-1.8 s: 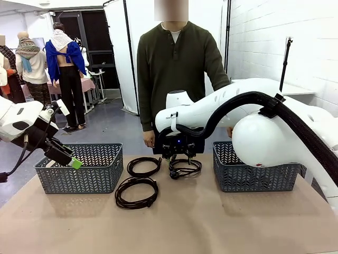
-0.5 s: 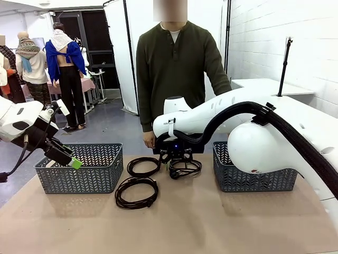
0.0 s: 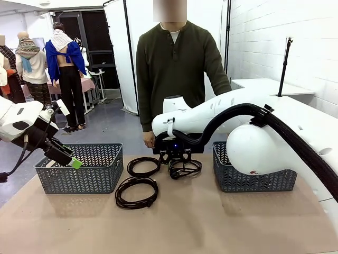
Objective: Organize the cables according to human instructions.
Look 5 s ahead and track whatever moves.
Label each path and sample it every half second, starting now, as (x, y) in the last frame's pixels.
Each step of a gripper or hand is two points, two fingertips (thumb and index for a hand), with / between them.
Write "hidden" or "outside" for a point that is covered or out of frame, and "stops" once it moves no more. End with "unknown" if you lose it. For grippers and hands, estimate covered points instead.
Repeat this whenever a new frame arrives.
black power cable: (185, 168) (189, 169) (189, 168) (188, 163) (187, 151) (190, 142) (193, 142) (193, 142) (204, 134) (215, 125) (232, 125)
hand on the right: outside outside outside outside (230, 136)/(243, 137) (221, 137)/(231, 137) (205, 139)/(207, 141) (205, 140)/(207, 142) (205, 141)/(207, 144) stops
robot's right gripper: (184, 170)/(168, 171) (178, 172)/(172, 172) (176, 171)/(173, 171) (176, 163)/(173, 163) (172, 154)/(169, 155) (185, 144)/(183, 145) (191, 146)/(190, 147) (191, 146)/(190, 147) (197, 134)/(196, 135) (215, 129)/(216, 130) (238, 128)/(240, 130)

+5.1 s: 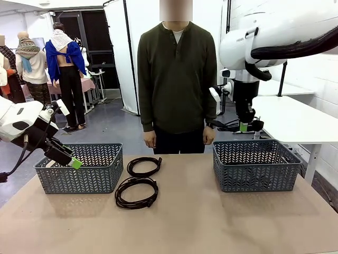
black power cable: (236, 125) (247, 133) (246, 137) (245, 141) (245, 144) (246, 146) (248, 157) (249, 176) stops
robot's right gripper: (242, 129)/(243, 131) (251, 137)/(252, 139) (251, 142)/(253, 144) (252, 142)/(253, 144) (249, 148)/(250, 150) (250, 151)/(252, 153) (252, 151)/(255, 155) (250, 147)/(259, 156) (249, 144)/(260, 154) (249, 143)/(260, 153) (245, 142)/(253, 152)

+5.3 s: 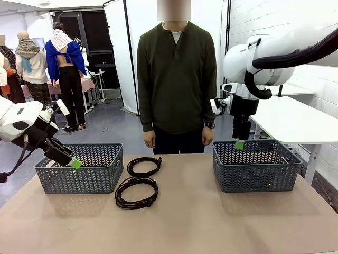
hand on the left: (154, 145)/(153, 148) (155, 145)/(154, 148) (155, 144)/(154, 148) (155, 145)/(154, 148) (157, 145)/(156, 148) (161, 144)/(160, 147) (166, 144)/(165, 147) (165, 144)/(164, 148) (160, 144)/(158, 147) (156, 144)/(155, 148) (154, 144)/(153, 147)
hand on the right: (203, 142)/(204, 145) (203, 141)/(204, 145) (203, 141)/(205, 144) outside outside outside (239, 135)/(245, 139) (238, 136)/(246, 140) (236, 135)/(245, 140) stops
robot's right gripper: (236, 139)/(240, 149) (223, 144)/(221, 156) (216, 156)/(213, 169) (216, 156)/(213, 170) (216, 156)/(213, 170) (216, 156)/(213, 170) (216, 156)/(213, 170) (216, 156)/(213, 170) (215, 156)/(211, 169) (206, 158)/(191, 168) (191, 163)/(170, 168)

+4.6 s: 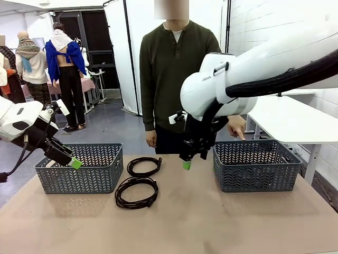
robot's right gripper: (202, 159)/(186, 168) (189, 164)/(168, 169) (186, 165)/(166, 170) (187, 164)/(166, 169) (187, 166)/(165, 169) (176, 171)/(151, 172) (175, 178)/(151, 180) (175, 180)/(153, 181) (171, 185)/(148, 184) stops

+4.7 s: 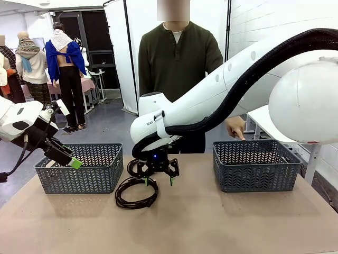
large coiled black cable: (136, 193) (136, 193) (136, 193) (136, 193) (136, 193) (136, 193) (136, 193) (138, 193) (140, 194) (142, 191) (148, 181)
robot's right gripper: (171, 185)/(148, 185) (172, 188)/(149, 187) (169, 190)/(147, 190) (172, 189)/(151, 190) (172, 191)/(151, 191) (173, 190)/(152, 191) (174, 191)/(153, 192) (170, 193)/(155, 193) (163, 195)/(159, 195) (162, 195)/(160, 195) (167, 177)/(164, 177)

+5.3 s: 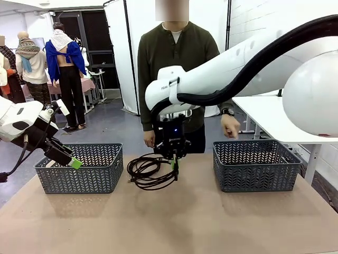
large coiled black cable: (154, 172) (178, 167) (182, 169) (184, 169) (202, 161) (229, 151) (241, 147) (242, 147) (246, 146) (250, 145) (248, 149)
hand on the right: (228, 135)/(237, 139) (205, 141)/(208, 143) stops
robot's right gripper: (175, 169)/(172, 169) (189, 156)/(187, 157) (192, 158)/(191, 159) (192, 157)/(191, 158) (206, 149)/(205, 150) (228, 138)/(228, 139) (236, 136)/(236, 137) (235, 136)/(236, 137) (236, 136)/(236, 137) (240, 136)/(241, 137) (239, 137)/(239, 138)

